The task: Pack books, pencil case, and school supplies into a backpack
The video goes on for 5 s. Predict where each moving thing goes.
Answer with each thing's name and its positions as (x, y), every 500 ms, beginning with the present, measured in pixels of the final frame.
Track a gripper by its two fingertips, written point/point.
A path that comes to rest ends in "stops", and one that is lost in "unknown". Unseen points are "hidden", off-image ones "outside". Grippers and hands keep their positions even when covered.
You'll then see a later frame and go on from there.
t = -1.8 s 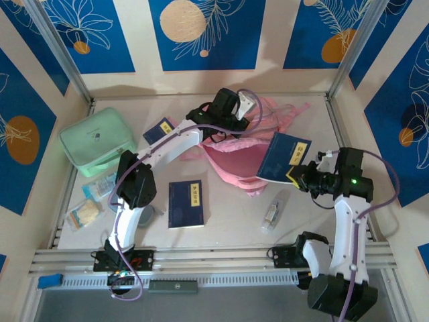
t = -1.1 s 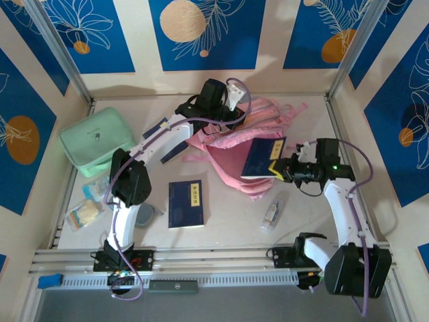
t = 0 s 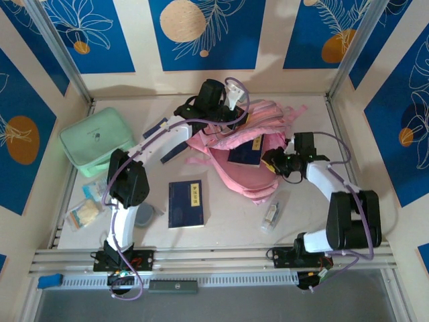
navy book with yellow label: (246, 147) (246, 146) (248, 135) (247, 137) (247, 138) (247, 138) (247, 138) hidden hidden hidden hidden
left gripper: (248, 119)/(246, 121) (249, 118)/(247, 120) (248, 117)/(246, 119) (247, 117)/(245, 119) (247, 117)/(245, 119) (247, 117)/(245, 119) (247, 122)/(245, 125) (249, 134)/(246, 140) (213, 151)/(212, 155) (183, 188)/(182, 192) (176, 203)/(174, 206)
right gripper: (261, 158)/(266, 166) (254, 170)/(255, 173) (258, 151)/(260, 154) (259, 153)/(261, 156) (260, 155)/(261, 157) (260, 149)/(261, 152) (261, 155)/(263, 158) (265, 162)/(267, 166) (235, 178)/(238, 184) (205, 193)/(216, 202) (192, 195)/(207, 205)

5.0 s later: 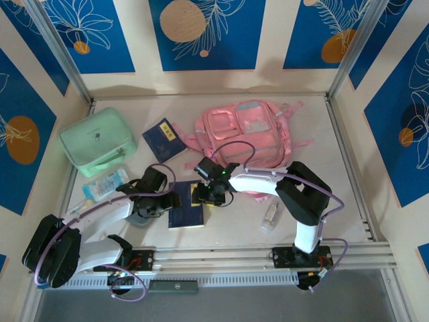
navy book with yellow label: (186, 204) (187, 204) (187, 203) (189, 201) (192, 194) (201, 173) (208, 161) (213, 155) (223, 149) (229, 142) (229, 142)
left gripper: (176, 203)/(174, 206) (175, 205)/(174, 207) (175, 205)/(174, 207) (177, 203)/(176, 205) (179, 192)/(178, 197) (183, 165)/(182, 173) (197, 157)/(193, 164) (203, 152)/(200, 156) (213, 145)/(211, 149) (218, 138)/(215, 142) (218, 139)/(215, 143)
right gripper: (192, 195)/(207, 205) (190, 196)/(205, 206) (190, 196)/(194, 201) (191, 194)/(194, 197) (197, 187)/(199, 190) (211, 169)/(213, 172) (221, 160)/(223, 163) (227, 156)/(230, 160) (228, 157)/(240, 173) (228, 157)/(237, 173) (232, 157)/(240, 170)

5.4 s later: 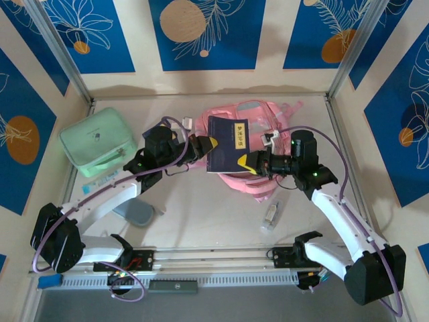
navy book with yellow label: (229, 145) (263, 139) (284, 147) (296, 152) (294, 153) (296, 159) (285, 163) (254, 155) (246, 148) (245, 147) hidden
left gripper: (217, 143)/(214, 148) (233, 143)/(229, 148) (248, 158)/(244, 164) (256, 167)/(253, 172) (251, 159)/(249, 161) (246, 143)/(244, 145) (243, 131)/(241, 133) (243, 126)/(241, 128) (243, 124)/(241, 126) (243, 124)/(241, 126) (243, 125)/(239, 130)
right gripper: (237, 162)/(239, 164) (265, 153)/(267, 156) (282, 158)/(284, 162) (292, 162)/(294, 165) (292, 162)/(294, 166) (292, 169)/(294, 172) (282, 173)/(284, 176) (256, 165)/(258, 167) (253, 158)/(258, 165) (252, 171)/(255, 175) (255, 171)/(257, 174)

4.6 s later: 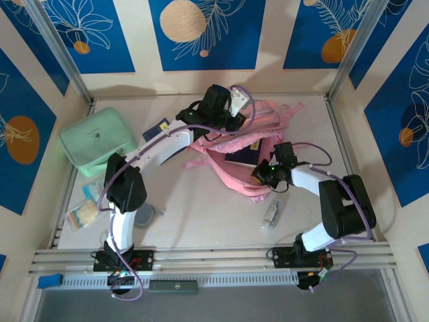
navy book with yellow label: (165, 140) (165, 140) (165, 140) (165, 140) (164, 140) (164, 140) (163, 141) (160, 142) (161, 142) (157, 144) (173, 164)
left gripper: (243, 124)/(241, 126) (243, 125)/(239, 131) (230, 133)/(226, 141) (190, 155)/(187, 162) (167, 168)/(165, 172) (162, 167)/(160, 170) (159, 166)/(157, 169) (158, 166)/(157, 168) (159, 166)/(158, 168) (161, 164)/(160, 167) (165, 163)/(164, 166)
right gripper: (252, 174)/(254, 177) (256, 171)/(258, 174) (256, 169)/(258, 172) (219, 163)/(221, 168) (188, 159)/(191, 165) (180, 150)/(184, 158) (173, 145)/(178, 154) (168, 148)/(173, 156) (171, 145)/(178, 154) (169, 148)/(171, 152) (183, 165)/(185, 169)

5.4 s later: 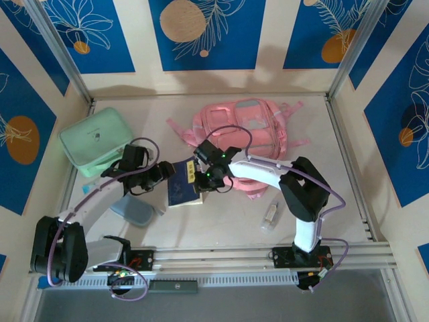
navy book with yellow label: (184, 182) (184, 182) (184, 182) (184, 182) (184, 180) (188, 159) (196, 147) (199, 143) (205, 138) (216, 130) (217, 133)
left gripper: (172, 171)/(171, 174) (175, 177)/(174, 180) (174, 180)/(172, 182) (173, 182)/(172, 184) (173, 178)/(172, 181) (167, 153)/(167, 159) (182, 145)/(179, 152) (191, 144)/(188, 149) (198, 140)/(195, 144) (209, 133)/(206, 136) (210, 137)/(207, 141)
right gripper: (194, 183)/(196, 188) (188, 178)/(203, 188) (186, 178)/(195, 184) (184, 177)/(187, 181) (184, 174)/(186, 177) (196, 160)/(198, 163) (207, 150)/(209, 153) (211, 148)/(213, 151) (214, 147)/(219, 155) (219, 145)/(228, 159) (223, 150)/(227, 154)

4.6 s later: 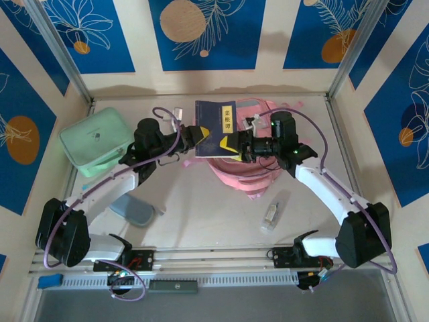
pink backpack: (241, 144) (241, 144) (241, 144) (241, 144) (241, 144) (238, 141) (224, 147) (215, 151) stops
navy book with yellow label: (217, 129) (217, 134) (256, 138) (276, 147) (295, 156) (293, 155) (284, 145) (266, 142) (243, 147) (221, 151) (219, 151)
left gripper: (209, 133)/(206, 136) (210, 138)/(207, 142) (216, 148)/(213, 154) (233, 155)/(230, 161) (251, 162)/(246, 168) (246, 158)/(244, 161) (234, 147)/(232, 149) (224, 139)/(222, 141) (219, 135)/(217, 137) (214, 131)/(212, 134) (214, 133)/(212, 135)
right gripper: (220, 144)/(229, 158) (224, 151)/(226, 154) (257, 155)/(259, 158) (274, 162)/(276, 164) (290, 168)/(292, 171) (288, 167)/(290, 170) (282, 160)/(284, 163) (265, 156)/(267, 159) (243, 157)/(245, 159) (221, 157)/(223, 160) (227, 161)/(230, 164)

